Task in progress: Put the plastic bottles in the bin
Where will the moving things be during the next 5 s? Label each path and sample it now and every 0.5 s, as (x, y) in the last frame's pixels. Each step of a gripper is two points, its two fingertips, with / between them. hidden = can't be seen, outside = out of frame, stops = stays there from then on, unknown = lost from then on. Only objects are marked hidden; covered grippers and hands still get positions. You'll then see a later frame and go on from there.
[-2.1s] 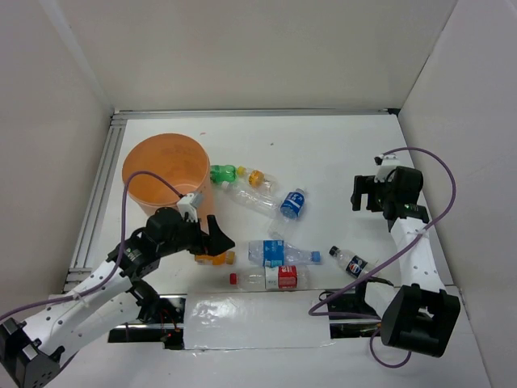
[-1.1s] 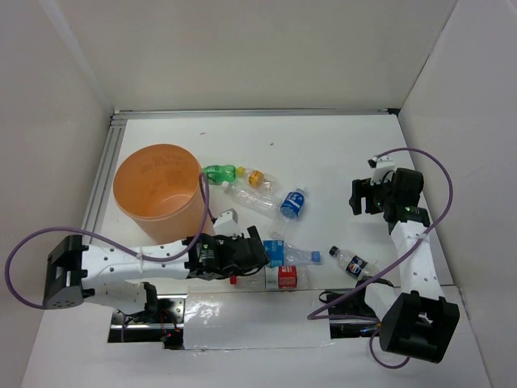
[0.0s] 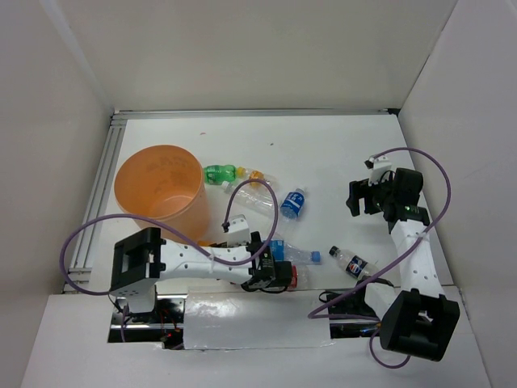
small orange bottle: (213, 248) hidden hidden (241, 227) (225, 188) (157, 167) (179, 194) (160, 207) (158, 218) stops
blue-label bottle with white cap: (288, 213) (288, 213) (288, 213) (292, 212) (301, 210) (302, 204) (301, 202) (302, 199) (280, 129) (161, 143) (149, 199)
robot's left gripper: (219, 262)/(247, 253) (203, 261)/(229, 252) (205, 261)/(220, 254) (239, 260)/(255, 255) (228, 200)/(245, 192) (155, 180)/(168, 168) (173, 184)/(201, 175) (247, 261)/(269, 280) (259, 274)/(280, 295) (250, 276)/(272, 296) (248, 274)/(270, 293)
robot's right gripper: (348, 202)/(370, 195) (347, 204)/(369, 197) (346, 207)/(368, 199) (351, 206)/(352, 205) (328, 205)/(344, 196) (303, 209)/(322, 200) (305, 207)/(322, 196) (308, 215)/(314, 206) (282, 133)/(287, 117) (165, 162)/(164, 148) (165, 166)/(168, 142)

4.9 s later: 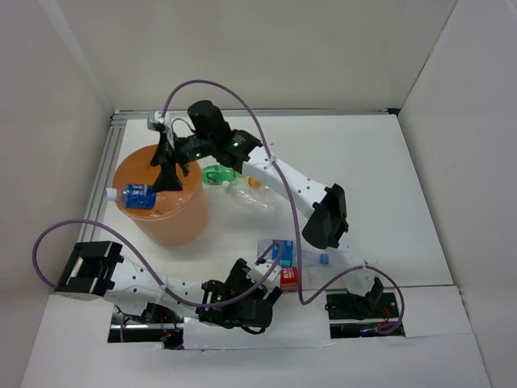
blue-label bottle with white cap: (145, 197) (162, 204) (166, 205) (166, 205) (166, 205) (166, 205) (166, 205) hidden (166, 205) stops
red-label bottle with red cap: (273, 280) (282, 277) (286, 267) (241, 197) (176, 162) (166, 151) (200, 142) (168, 132) (166, 173) (165, 184) (163, 184)
light-blue-label bottle with blue cap: (292, 254) (290, 248) (288, 240) (288, 240) (288, 240) (288, 240) (288, 240) (288, 240) (288, 240) (288, 241) (293, 228)
robot's left gripper: (246, 275)/(269, 294) (256, 277)/(272, 297) (270, 288)/(279, 298) (246, 238)/(259, 243) (164, 190)/(178, 188) (157, 192)/(171, 190) (190, 189)/(206, 189) (161, 164)/(175, 161) (150, 175)/(181, 168) (197, 198)/(225, 199) (217, 220)/(243, 219)
robot's right gripper: (151, 188)/(151, 163) (281, 133)/(294, 114) (330, 191)/(343, 179) (348, 209)/(356, 197) (323, 230)/(325, 204) (299, 234)/(300, 208) (301, 232)/(304, 207) (306, 233)/(309, 207) (302, 246)/(298, 218) (294, 258)/(286, 232) (288, 246)/(286, 236)

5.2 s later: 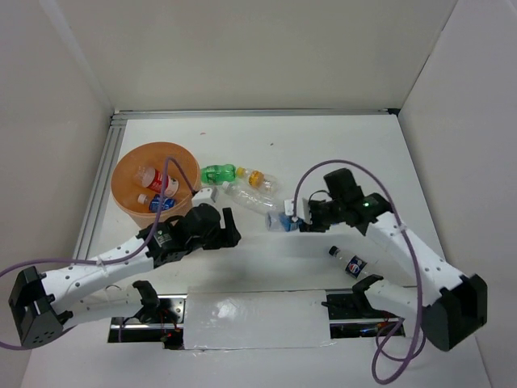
light-blue-label bottle with blue cap: (296, 221) (264, 145) (216, 172) (178, 192) (177, 192) (177, 192) (177, 192) (177, 192) hidden hidden (177, 192)
clear unlabelled bottle: (254, 200) (254, 200) (254, 200) (254, 200) (254, 200) hidden hidden hidden (185, 127) (163, 136) (152, 166)
robot's left gripper: (217, 237)/(240, 235) (237, 261)/(249, 262) (246, 268)/(264, 276) (259, 253)/(262, 254) (269, 228)/(292, 219) (258, 215)/(278, 198) (251, 208)/(267, 194) (254, 217)/(267, 210) (258, 177)/(275, 171) (161, 159)/(176, 148) (145, 175)/(169, 158)
robot's right gripper: (299, 227)/(298, 216) (240, 141)/(241, 129) (142, 179)/(138, 156) (229, 98)/(231, 96) (336, 161)/(356, 153) (349, 190)/(367, 183) (347, 196)/(364, 188) (345, 202)/(361, 194) (345, 204)/(349, 201) (327, 206)/(335, 199) (326, 208)/(338, 198)

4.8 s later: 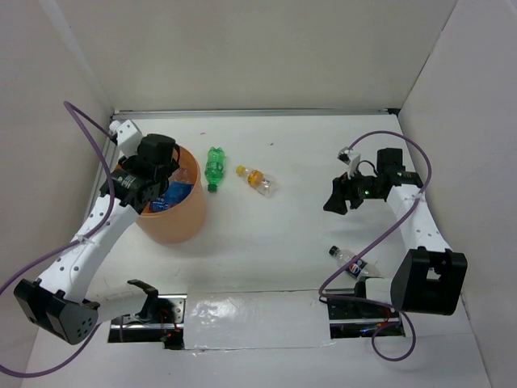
clear unlabelled bottle: (141, 145) (164, 187) (163, 183) stops
small Pepsi bottle with black cap: (353, 264) (353, 264) (353, 264) (353, 264) (353, 264) (353, 264) (355, 263) (358, 259) (325, 197) (269, 123) (173, 143)
robot's left gripper: (149, 171)/(166, 159) (150, 175)/(176, 158) (193, 170)/(222, 165) (242, 193)/(261, 196) (258, 217)/(283, 224) (256, 226)/(282, 232) (247, 230)/(273, 233) (245, 230)/(271, 233) (245, 245)/(271, 248) (235, 264)/(260, 268) (238, 269)/(263, 276)
robot's right gripper: (324, 207)/(335, 198) (328, 208)/(340, 198) (330, 212)/(343, 200) (343, 219)/(355, 204) (346, 250)/(351, 233) (344, 269)/(343, 249) (341, 268)/(343, 249) (343, 262)/(347, 248) (312, 201)/(316, 186) (262, 122)/(268, 104) (166, 134)/(170, 117)

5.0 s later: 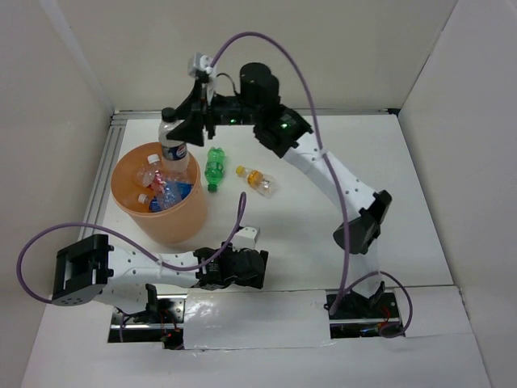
small Pepsi bottle with black cap: (173, 142) (181, 180) (183, 188) stops
clear bottle with orange label and yellow cap: (257, 180) (257, 180) hidden (257, 180) (258, 176) hidden (164, 95) (147, 146) hidden hidden (141, 198)
green bottle: (214, 168) (214, 168) (214, 168) (214, 168) (214, 168) (214, 168) (214, 168) (214, 168) (214, 168) (212, 168) (229, 158)
robot's left gripper: (238, 269)/(263, 276) (244, 256)/(271, 263) (263, 201)/(274, 196) (252, 192)/(272, 177) (249, 190)/(268, 176) (260, 184)/(276, 178) (174, 121)/(194, 107) (141, 176)/(165, 163) (138, 187)/(167, 172) (142, 199)/(170, 186) (137, 209)/(163, 200)
robot's right gripper: (166, 135)/(169, 117) (181, 132)/(192, 112) (342, 128)/(358, 124) (351, 191)/(368, 184) (347, 202)/(362, 195) (339, 207)/(346, 202) (291, 188)/(299, 183) (217, 167)/(236, 161) (205, 169)/(227, 162) (206, 176)/(221, 169) (224, 172)/(238, 162)

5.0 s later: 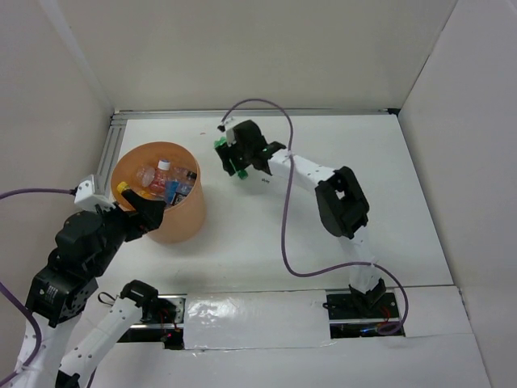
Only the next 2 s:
green bottle: (230, 158) (208, 86) (161, 144) (162, 174) (164, 188)
robot's left gripper: (138, 211)/(164, 201) (147, 226)/(171, 228) (141, 252)/(166, 255) (149, 250)/(173, 254) (170, 232)/(189, 237)
robot's right gripper: (225, 167)/(239, 157) (200, 104)/(211, 88) (159, 164)/(162, 147) (158, 171)/(163, 146) (261, 114)/(286, 102)

